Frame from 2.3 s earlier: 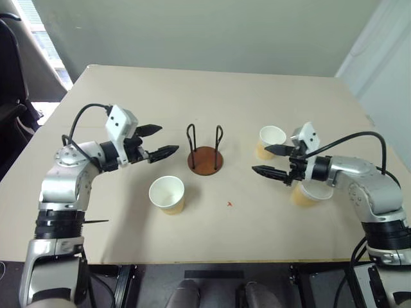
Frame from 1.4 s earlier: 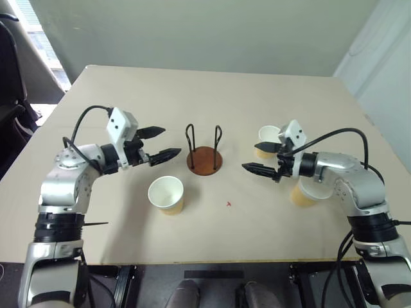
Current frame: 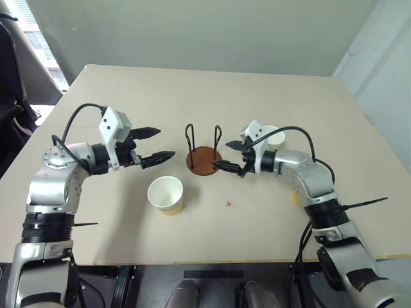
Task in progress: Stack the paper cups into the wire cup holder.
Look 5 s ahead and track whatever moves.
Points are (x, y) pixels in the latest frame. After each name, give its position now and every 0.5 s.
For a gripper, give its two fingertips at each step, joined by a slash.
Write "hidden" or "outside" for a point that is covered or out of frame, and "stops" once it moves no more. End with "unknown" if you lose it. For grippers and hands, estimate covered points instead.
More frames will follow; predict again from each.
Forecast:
wire cup holder with wooden base: (205, 151) (205, 151) (206, 151) (214, 159) (227, 170) (239, 175) (250, 178) stops
left gripper: (161, 131)/(175, 153) (161, 133)/(174, 155) (162, 139)/(174, 162) (167, 144)/(176, 168) (172, 143)/(180, 168) (177, 142)/(184, 168) (182, 142)/(189, 168) stops
right gripper: (225, 144)/(211, 162) (217, 147)/(209, 157) (213, 149)/(210, 152) (223, 156)/(221, 159) (240, 167)/(238, 170) (254, 173)/(253, 176) (266, 175)/(265, 179) (268, 173)/(265, 179) (268, 166)/(258, 184) (272, 162)/(260, 183) (277, 159)/(265, 180)

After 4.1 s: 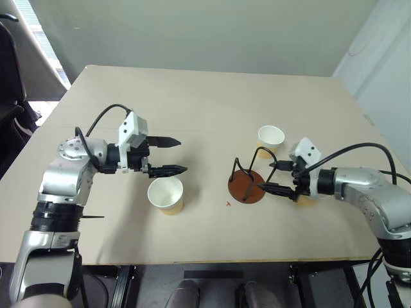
left gripper: (181, 143)/(187, 169) (182, 141)/(189, 167) (183, 140)/(190, 166) (184, 138)/(190, 165) (184, 138)/(191, 164) (184, 138)/(191, 164) (184, 137)/(191, 163) (184, 136)/(191, 162) (191, 139)/(196, 166) (199, 141)/(202, 170) (200, 143)/(203, 172)
right gripper: (268, 165)/(256, 185) (273, 161)/(261, 182) (278, 158)/(266, 180) (284, 152)/(272, 173) (290, 142)/(277, 163) (293, 133)/(280, 155) (288, 137)/(277, 161) (283, 133)/(274, 158) (277, 135)/(272, 159) (275, 142)/(272, 155) (275, 147)/(273, 152)

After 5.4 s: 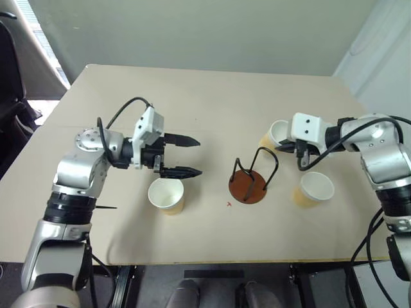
wire cup holder with wooden base: (250, 177) (250, 178) (246, 185) stops
paper cup: (277, 137) (274, 129) (274, 121) (274, 137) (270, 152) (255, 171) (246, 181) stops
right gripper: (278, 142)/(274, 148) (278, 135)/(274, 143) (278, 129)/(273, 137) (279, 145)/(275, 154) (276, 161)/(273, 170) (267, 168)/(271, 185) (265, 160)/(269, 188) (285, 161)/(283, 189) (306, 171)/(303, 197) (314, 178)/(311, 203) (315, 187)/(311, 200)

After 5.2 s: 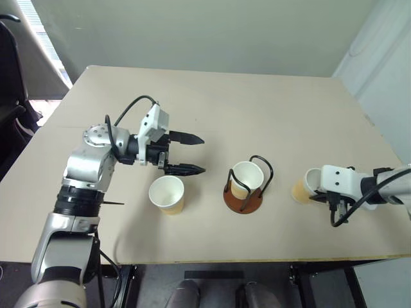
paper cup: (312, 186) (306, 173) (297, 128) (275, 154) (264, 146) (260, 154) (256, 161) (245, 172) (242, 175) stops
left gripper: (205, 142)/(206, 171) (201, 146)/(200, 175) (203, 145)/(202, 175) (204, 145)/(202, 174) (205, 145)/(204, 174) (207, 144)/(205, 173) (207, 143)/(205, 172) (206, 142)/(205, 172) (193, 147)/(192, 178) (180, 162)/(175, 197) (170, 177)/(164, 212)
right gripper: (313, 191)/(309, 198) (310, 178)/(304, 185) (302, 136)/(293, 146) (282, 164)/(277, 173) (271, 157)/(268, 166) (265, 165)/(264, 172) (262, 172)/(261, 179) (241, 162)/(248, 186) (237, 147)/(239, 175) (240, 140)/(238, 169) (240, 136)/(240, 168)

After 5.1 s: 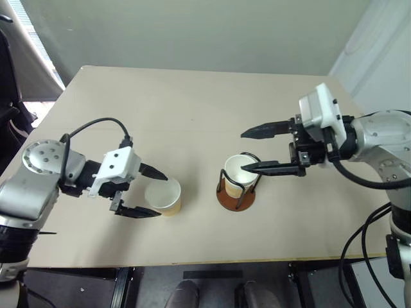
paper cup: (167, 195) (164, 196) (166, 193) (175, 182) (194, 156) (215, 141) (237, 140) (248, 147) (248, 157) (246, 172) (245, 171)
left gripper: (168, 180)/(162, 214) (173, 187)/(165, 221) (173, 192)/(169, 215) (179, 185)/(182, 191) (197, 157)/(200, 166) (218, 141)/(221, 151) (238, 141)/(241, 151) (249, 149)/(251, 158) (250, 157)/(249, 168) (251, 153)/(241, 176) (235, 123)/(232, 154)
right gripper: (240, 135)/(240, 167) (244, 135)/(243, 166) (251, 138)/(252, 169) (263, 146)/(266, 175) (270, 152)/(272, 179) (274, 155)/(276, 182) (279, 157)/(280, 183) (281, 156)/(281, 182) (281, 156)/(281, 182) (281, 155)/(281, 181) (282, 151)/(278, 173)

